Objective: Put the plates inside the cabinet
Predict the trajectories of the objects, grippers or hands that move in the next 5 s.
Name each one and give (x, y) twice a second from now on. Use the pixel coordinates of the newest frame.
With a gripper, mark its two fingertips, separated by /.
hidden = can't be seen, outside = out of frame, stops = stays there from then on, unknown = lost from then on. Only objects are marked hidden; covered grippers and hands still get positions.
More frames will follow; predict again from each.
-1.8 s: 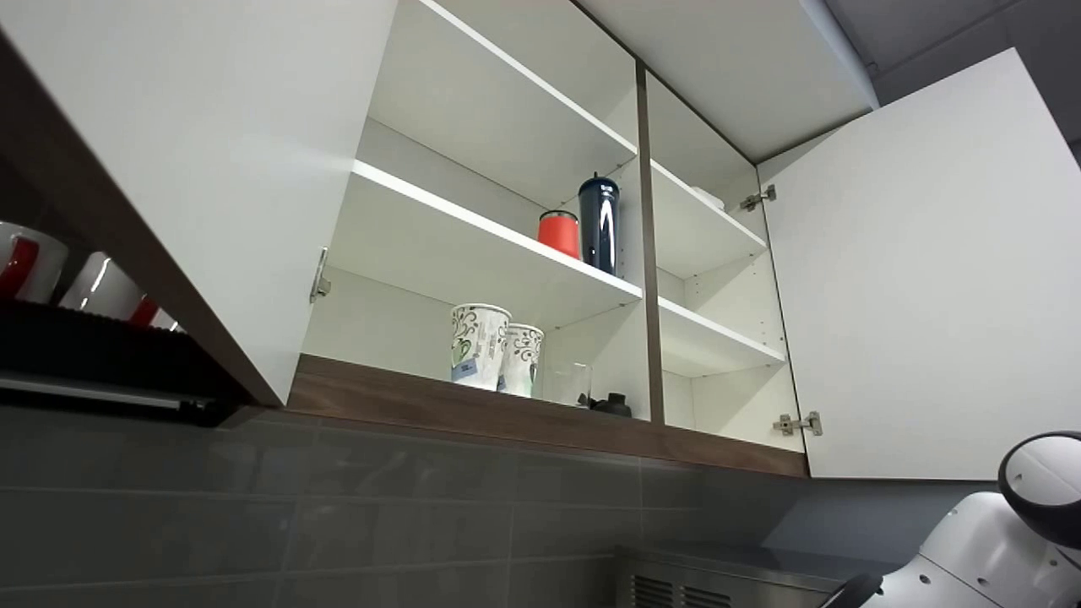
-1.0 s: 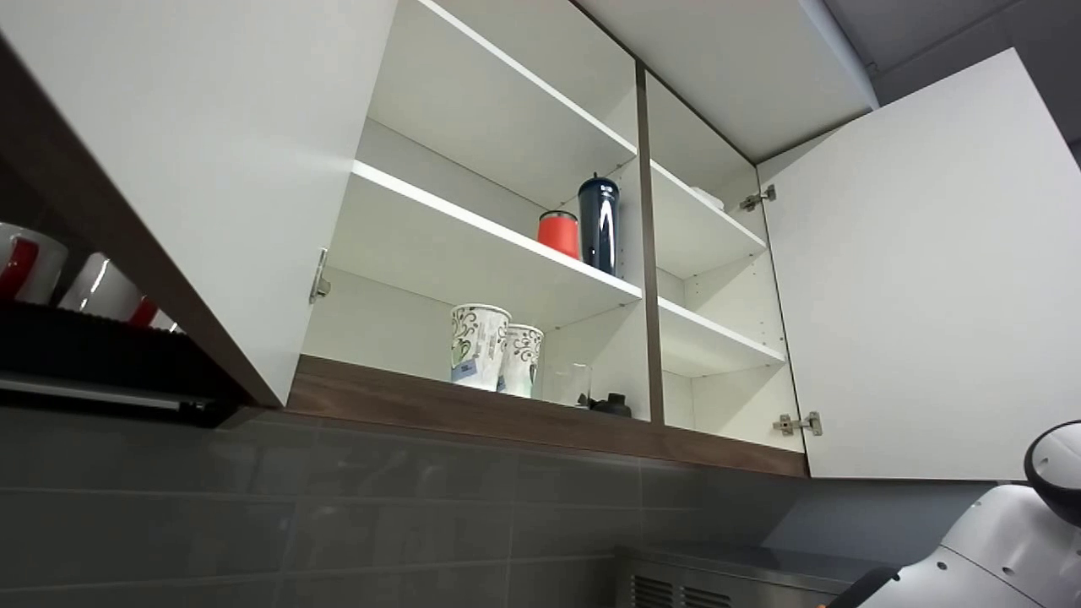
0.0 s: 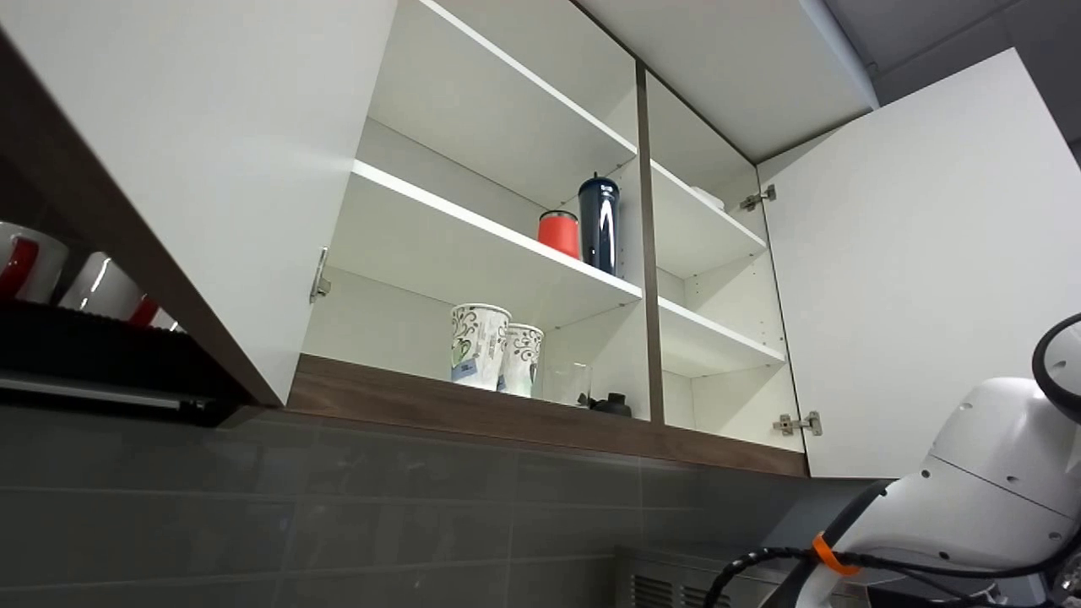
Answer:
white plate: hidden hidden hidden hidden hidden hidden (635, 606) (625, 555) (606, 491) (586, 467) (569, 427)
purple patterned paper plate: hidden hidden hidden hidden (608, 606) (609, 599) (611, 590) (599, 523) (592, 467) (581, 447) (564, 402)
gripper: outside outside outside outside outside outside outside (676, 544)/(675, 542) (667, 511)/(666, 509) (645, 489)/(644, 486) (642, 486)/(641, 483)

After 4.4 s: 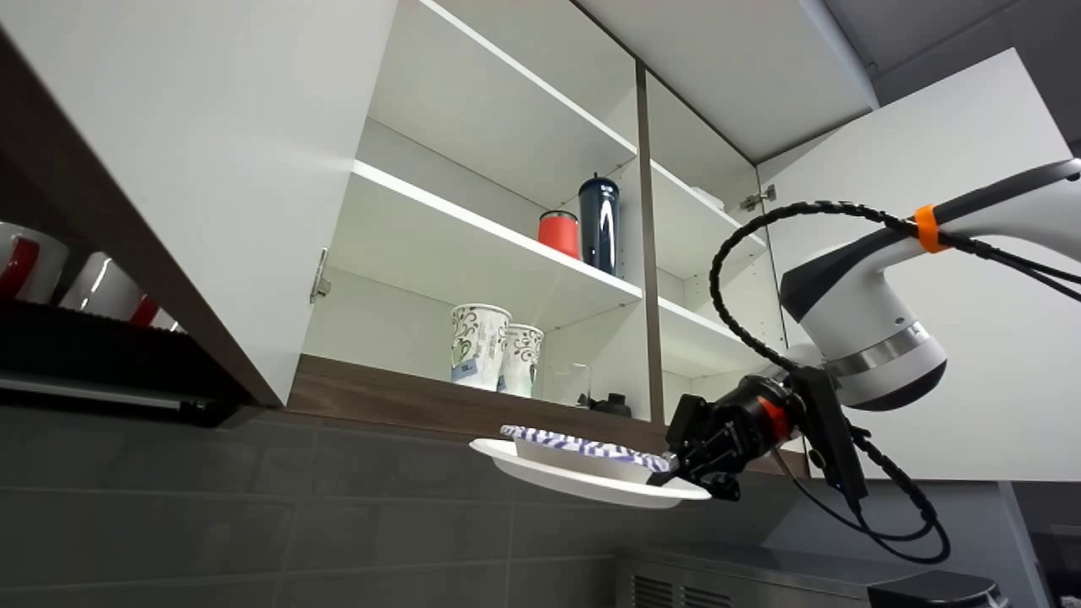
white plate: (589, 475) (573, 435) (556, 395) (539, 356) (515, 318) (485, 314) (456, 321) (437, 330) (425, 344) (420, 352) (411, 354)
purple patterned paper plate: (584, 456) (568, 411) (551, 366) (534, 322) (511, 285) (479, 283) (448, 289) (427, 301) (415, 319) (408, 329) (398, 331)
gripper: (652, 494)/(651, 491) (642, 486)/(641, 483) (631, 458)/(630, 456) (610, 397)/(608, 394) (591, 357)/(590, 355) (561, 353)/(560, 350) (539, 355)/(537, 352) (521, 357)/(519, 354) (505, 365)/(503, 363) (501, 374)/(500, 372) (490, 373)/(488, 371)

